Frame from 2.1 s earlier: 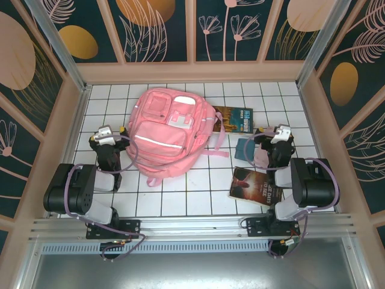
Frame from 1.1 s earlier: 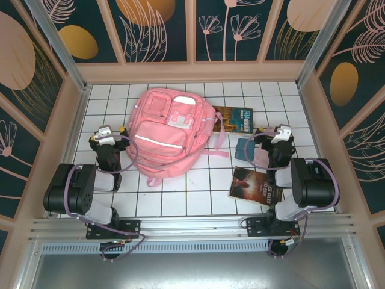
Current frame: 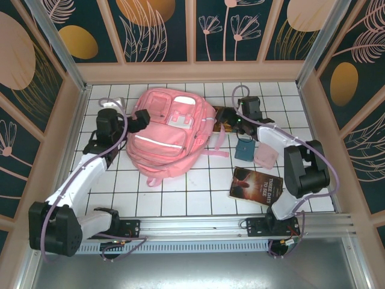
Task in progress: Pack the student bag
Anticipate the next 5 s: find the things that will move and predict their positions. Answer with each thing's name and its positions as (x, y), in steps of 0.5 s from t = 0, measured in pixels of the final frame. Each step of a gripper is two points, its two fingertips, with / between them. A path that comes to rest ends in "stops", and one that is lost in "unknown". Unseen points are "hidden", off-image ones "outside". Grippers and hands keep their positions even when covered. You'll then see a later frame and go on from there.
pink backpack: (171, 132) (166, 131) (162, 130) (162, 129) (161, 126) stops
robot's left gripper: (126, 116)/(145, 112) (164, 126)/(179, 127) (170, 133)/(179, 134) (173, 133)/(177, 133) (168, 118)/(169, 118) (167, 118)/(167, 118) (166, 118)/(166, 118) (165, 117)/(165, 117) (165, 117)/(166, 117) (165, 117)/(166, 117) (165, 113)/(166, 113)
robot's right gripper: (218, 116)/(231, 123) (194, 117)/(203, 122) (199, 111)/(211, 116) (209, 114)/(220, 119) (206, 123)/(213, 122) (195, 125)/(198, 124) (193, 127)/(195, 126) (195, 129)/(196, 128) (194, 128)/(197, 125) (193, 128)/(193, 128) (190, 138)/(190, 138)

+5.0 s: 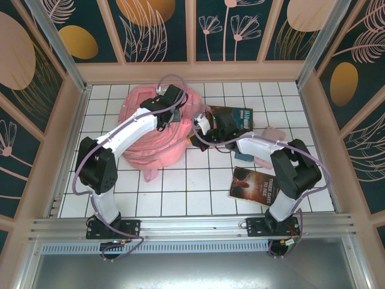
pink backpack: (159, 126) (163, 122) (163, 123) (163, 123) (162, 120) (157, 115) (156, 115) (156, 116) (159, 115) (165, 113) (169, 112)
robot's left gripper: (166, 113)/(166, 113) (173, 108)/(173, 108) (172, 110)/(173, 110) (173, 110)/(174, 110) (153, 114)/(166, 110) (166, 145)/(173, 142) (165, 144)/(170, 142) (165, 142)/(166, 141) (159, 145)/(159, 145) (141, 149)/(142, 149) (167, 149)/(175, 147)
robot's right gripper: (189, 139)/(189, 139) (189, 145)/(194, 141) (192, 121)/(198, 127) (185, 123)/(188, 128) (182, 114)/(182, 116) (175, 111)/(176, 112) (174, 112)/(175, 112) (176, 115)/(177, 115) (185, 118)/(185, 118) (203, 105)/(203, 106) (198, 107)/(198, 107)

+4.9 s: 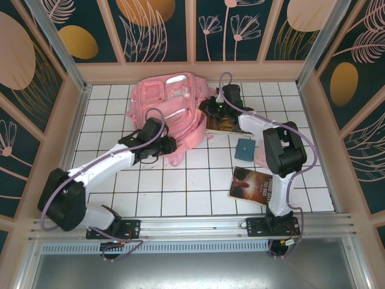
robot's left gripper: (167, 146)/(173, 145) (170, 147)/(174, 147) (172, 145)/(172, 145) (173, 145)/(174, 145) (156, 148)/(156, 148) (138, 141)/(138, 141) (139, 136)/(140, 136) (142, 132)/(143, 132) (144, 130)/(144, 130) (144, 131)/(144, 131) (137, 135)/(138, 135)
robot's right gripper: (198, 107)/(199, 107) (198, 108)/(198, 108) (196, 108)/(199, 112) (192, 126)/(193, 127) (201, 124)/(201, 124) (204, 117)/(204, 117) (206, 111)/(215, 116) (163, 118)/(169, 111) (158, 132)/(162, 126) (158, 134)/(159, 133) (163, 140)/(164, 140)

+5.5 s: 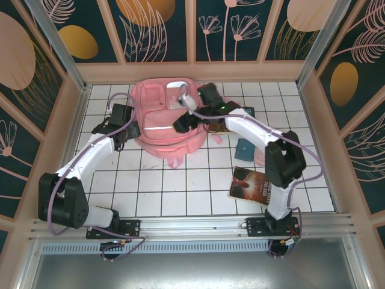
pink backpack: (171, 117) (171, 118) (166, 122) (152, 135) stops
teal and gold geography book: (232, 120) (232, 120) (232, 120) (232, 120) (232, 120) (232, 120) (231, 120) (224, 118) (210, 116) (195, 114) (192, 113)
robot's left gripper: (117, 133)/(133, 129) (140, 111)/(151, 108) (146, 128)/(154, 125) (133, 135)/(146, 130) (134, 122)/(148, 116) (133, 122)/(149, 116) (134, 122)/(150, 115) (137, 121)/(153, 114) (147, 115)/(162, 108) (167, 105)/(178, 101) (177, 104)/(183, 102)
robot's right gripper: (173, 127)/(180, 120) (189, 99)/(199, 102) (179, 104)/(189, 106) (187, 110)/(197, 115) (240, 119)/(247, 132) (246, 125)/(250, 139) (246, 122)/(248, 133) (248, 118)/(248, 120) (236, 97)/(236, 97) (212, 96)/(212, 96) (205, 98)/(205, 98)

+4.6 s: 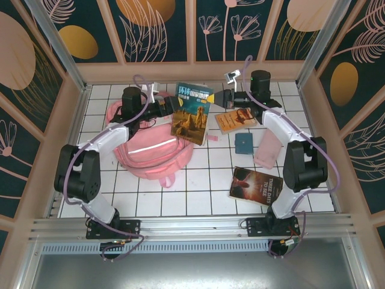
teal and gold geography book: (192, 113) (192, 113) (190, 112) (185, 105) (166, 85) (160, 85) (162, 90) (173, 94) (203, 93) (215, 96) (215, 97)
robot's left gripper: (171, 105)/(181, 102) (177, 105)/(181, 103) (175, 105)/(177, 105) (170, 99)/(170, 99) (149, 84)/(149, 83) (148, 87)/(148, 86) (149, 93)/(149, 92) (150, 104)/(152, 94) (161, 119)/(175, 115) (156, 145)/(171, 150) (159, 148)/(171, 155)
robot's right gripper: (208, 99)/(208, 99) (205, 96)/(205, 96) (206, 94)/(206, 94) (213, 89)/(221, 96) (194, 98)/(197, 114) (176, 92)/(175, 111) (177, 90)/(175, 106) (181, 97)/(181, 99) (216, 97)/(216, 98) (224, 102)/(224, 103) (223, 103)/(224, 104)

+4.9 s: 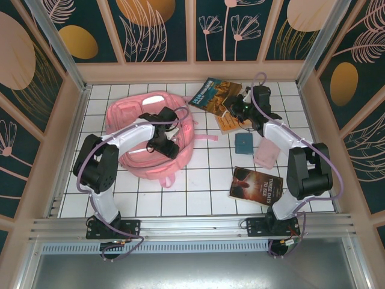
pink backpack: (152, 135) (150, 133) (146, 125) (143, 118) (146, 117) (149, 120) (153, 116) stops
teal and gold geography book: (215, 97) (215, 97) (215, 98) (218, 99) (211, 101) (209, 117) (203, 115) (187, 112) (174, 105) hidden hidden
robot's left gripper: (159, 148)/(172, 155) (159, 147)/(172, 156) (162, 137)/(164, 139) (154, 117)/(154, 117) (160, 110)/(160, 111) (160, 102)/(160, 102) (160, 90)/(161, 90) (163, 90)/(164, 90) (162, 89)/(163, 89) stops
robot's right gripper: (223, 102)/(224, 104) (223, 103)/(224, 104) (220, 104)/(221, 105) (225, 106)/(226, 107) (217, 107)/(218, 108) (216, 124)/(217, 125) (211, 118)/(212, 119) (193, 115)/(194, 115) (176, 102)/(177, 103) (170, 103)/(171, 104) (163, 101)/(168, 109)

